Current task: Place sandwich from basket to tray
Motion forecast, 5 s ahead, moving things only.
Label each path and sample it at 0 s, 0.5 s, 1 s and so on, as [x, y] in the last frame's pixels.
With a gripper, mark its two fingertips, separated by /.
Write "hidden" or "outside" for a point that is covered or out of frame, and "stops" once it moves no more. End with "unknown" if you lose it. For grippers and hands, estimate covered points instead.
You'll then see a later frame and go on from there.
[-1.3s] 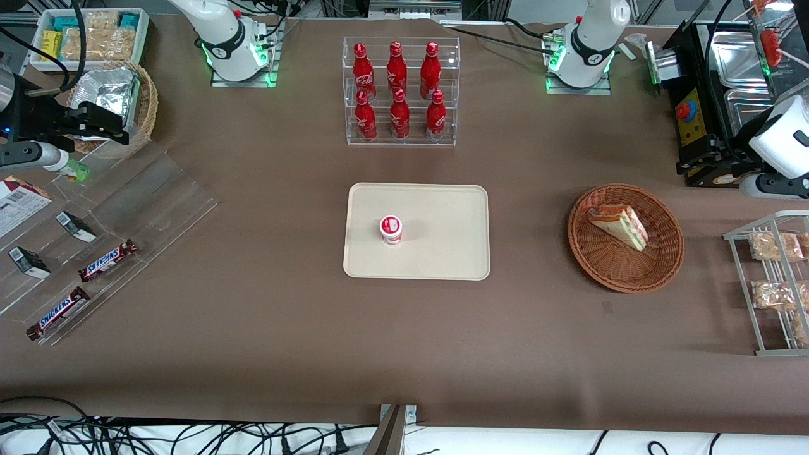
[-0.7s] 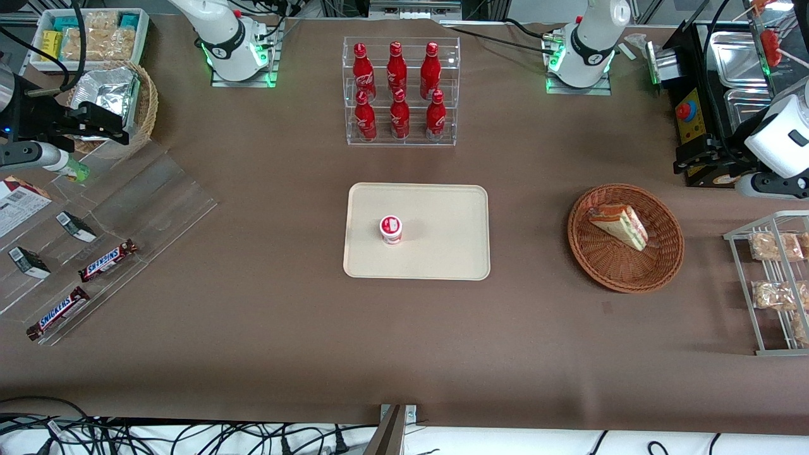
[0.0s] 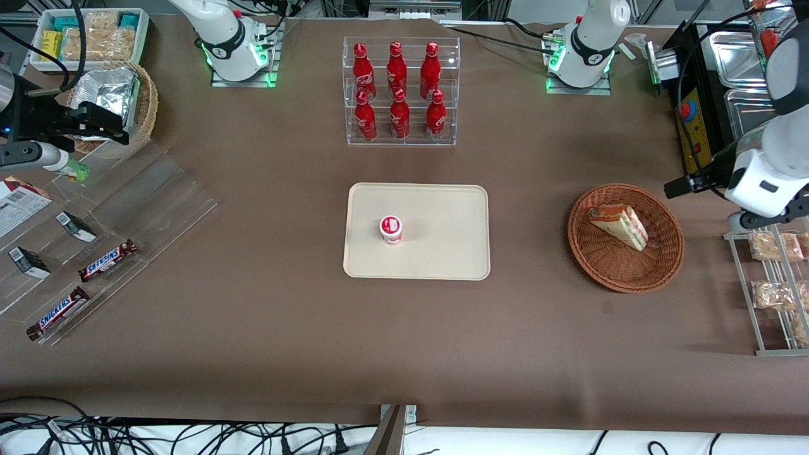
wrapped triangular sandwich: [619, 225] [619, 225] [619, 225] [619, 225] [619, 225] [621, 225] [638, 228] [622, 217] [607, 206] [534, 205] [481, 218]
gripper: [669, 193]/[714, 180] [642, 220]/[674, 197] [628, 230]/[654, 207] [619, 230]/[641, 207] [611, 232]/[632, 209] [615, 228]/[624, 218] [637, 221]/[642, 217] [658, 208]/[665, 203] [614, 193]/[623, 192] [532, 185]/[540, 186] [466, 203]/[474, 204]

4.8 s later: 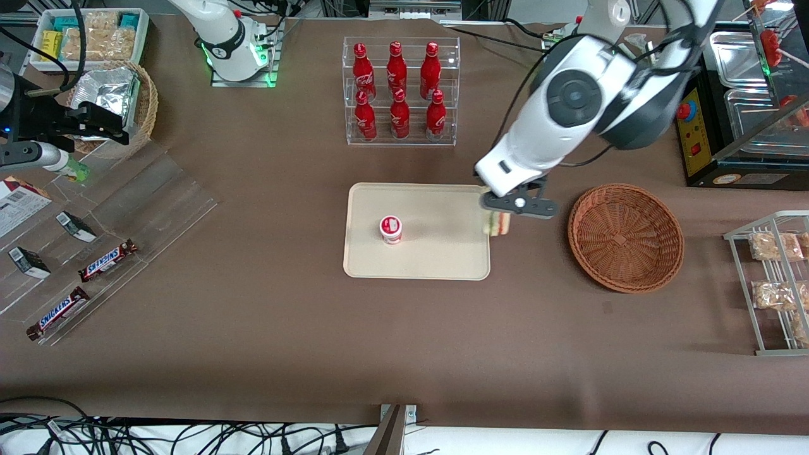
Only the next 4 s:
wrapped triangular sandwich: [497, 210] [463, 227] [455, 232] stops
gripper: [493, 189]/[501, 191] [458, 214]/[465, 215] [450, 221]/[456, 222] [447, 222]/[458, 224] [447, 235]/[483, 233] [517, 228]/[559, 212] [568, 209]/[613, 192] [628, 195]/[676, 185] [682, 173]/[736, 178]

